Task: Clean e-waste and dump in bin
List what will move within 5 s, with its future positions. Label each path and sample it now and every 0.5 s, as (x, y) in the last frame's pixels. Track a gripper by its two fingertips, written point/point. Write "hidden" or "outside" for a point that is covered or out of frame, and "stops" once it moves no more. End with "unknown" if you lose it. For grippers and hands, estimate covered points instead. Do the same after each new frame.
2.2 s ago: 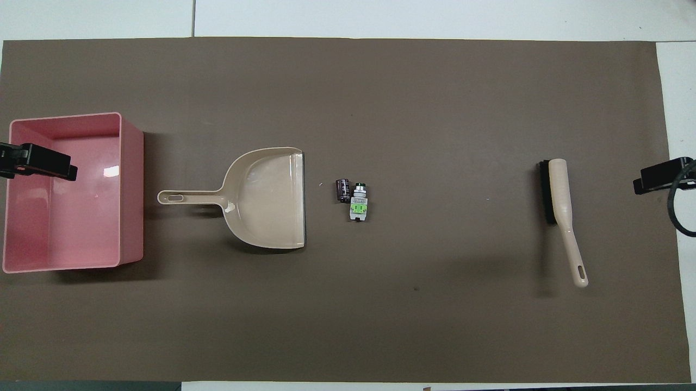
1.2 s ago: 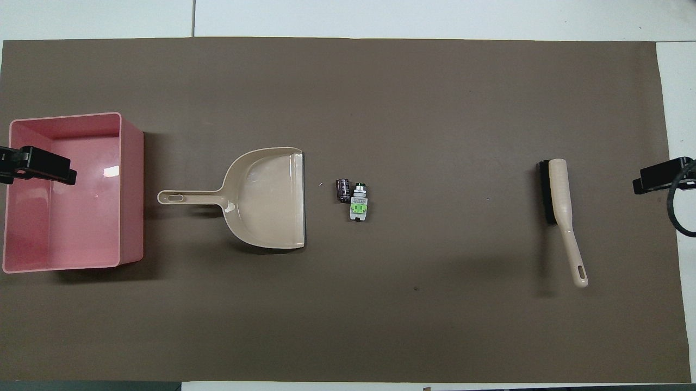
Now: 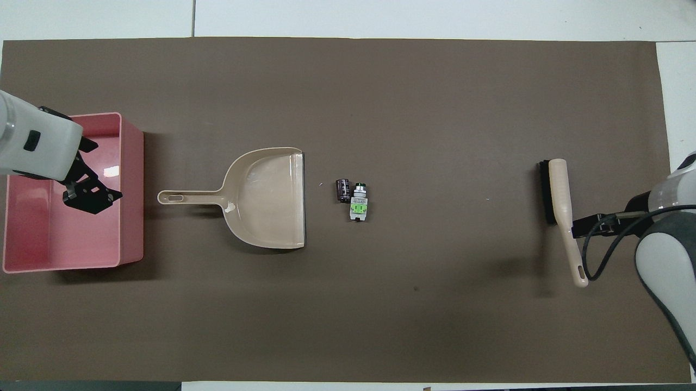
beige dustpan: (254, 198) (254, 198) (254, 198) (254, 198) (255, 196) (256, 189) (251, 188) (246, 192) (267, 197) (280, 202) (280, 202)
beige hand brush with black bristles: (562, 213) (562, 213) (562, 213) (562, 213) (562, 212) (560, 209) (523, 198) (494, 201) (443, 211) (415, 214) (388, 215)
robot's left gripper: (113, 194)/(92, 148) (163, 205)/(158, 160) (196, 211)/(192, 172) (206, 216)/(202, 179) (212, 213)/(207, 178) (212, 203)/(210, 189) (206, 201)/(204, 187) (199, 202)/(198, 188) (219, 201)/(220, 187) (232, 203)/(233, 189) (231, 203)/(233, 189)
robot's right gripper: (622, 230)/(576, 232) (596, 241)/(555, 243) (594, 247)/(560, 249) (589, 250)/(558, 253) (577, 252)/(566, 253) (578, 248)/(567, 250) (543, 238)/(531, 240) (511, 241)/(499, 243) (458, 253)/(446, 255) (428, 255)/(418, 257) (396, 259)/(385, 260)

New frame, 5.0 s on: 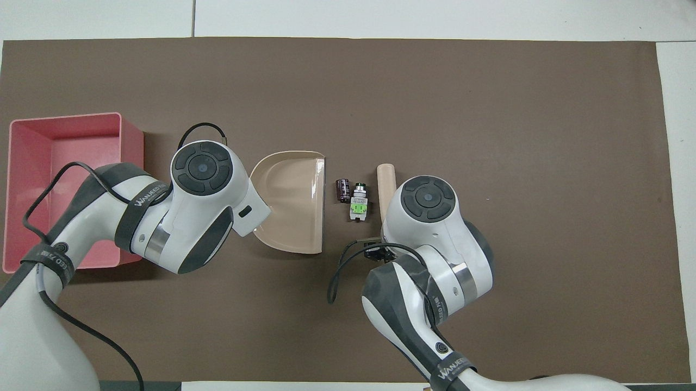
beige dustpan: (280, 202) (280, 202) (280, 204) (279, 204) (276, 201) (254, 189) (183, 165) (78, 153) (38, 172) stops
beige hand brush with black bristles: (389, 215) (366, 218) (345, 220) (333, 219) (340, 214) (415, 197) (509, 196) (560, 197) (569, 206) stops
small dark capacitor: (343, 190) (336, 190) (320, 189) (297, 184) (278, 177) (263, 166) (181, 136) (70, 125) (38, 148) (86, 174) hidden
white and green push-button switch: (359, 203) (349, 203) (329, 205) (312, 198) (297, 190) (279, 176) (211, 150) (103, 135) (66, 156) (97, 170) (115, 178)
robot's left gripper: (231, 203)/(233, 189) (231, 204)/(232, 191) (231, 208)/(232, 194) (231, 208)/(232, 194) (229, 205)/(230, 191) (211, 192)/(212, 178) (133, 173)/(133, 157) (7, 171)/(3, 154) outside outside outside
robot's right gripper: (398, 259)/(387, 259) (373, 263)/(362, 263) (348, 265)/(337, 265) (327, 268)/(316, 267) (328, 265)/(316, 264) (428, 233)/(416, 234) (527, 238)/(515, 238) (575, 237)/(564, 237) (580, 245)/(569, 245) stops

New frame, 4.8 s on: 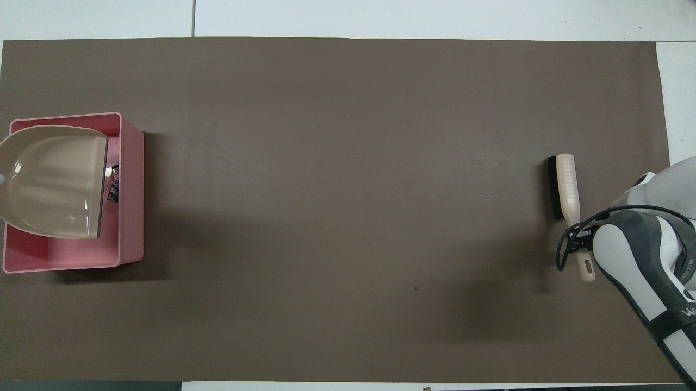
beige dustpan: (43, 180) (36, 171) (155, 186) (221, 199) (237, 202) stops
small dark capacitor: (113, 189) hidden (111, 228) hidden hidden hidden hidden (52, 198) stops
robot's left gripper: outside outside (91, 188)/(92, 171) (177, 204)/(178, 190) (189, 205)/(190, 192) (190, 211)/(192, 184) (169, 213)/(158, 173) (140, 205)/(99, 183) (85, 175)/(30, 165) (58, 168)/outside (52, 174)/outside
robot's right gripper: (582, 248)/(571, 248) (593, 247)/(566, 248) (614, 227)/(571, 229) (637, 192)/(589, 197) outside/(642, 176) outside/(653, 162) outside/(643, 168) outside/(642, 169) outside/(649, 169) stops

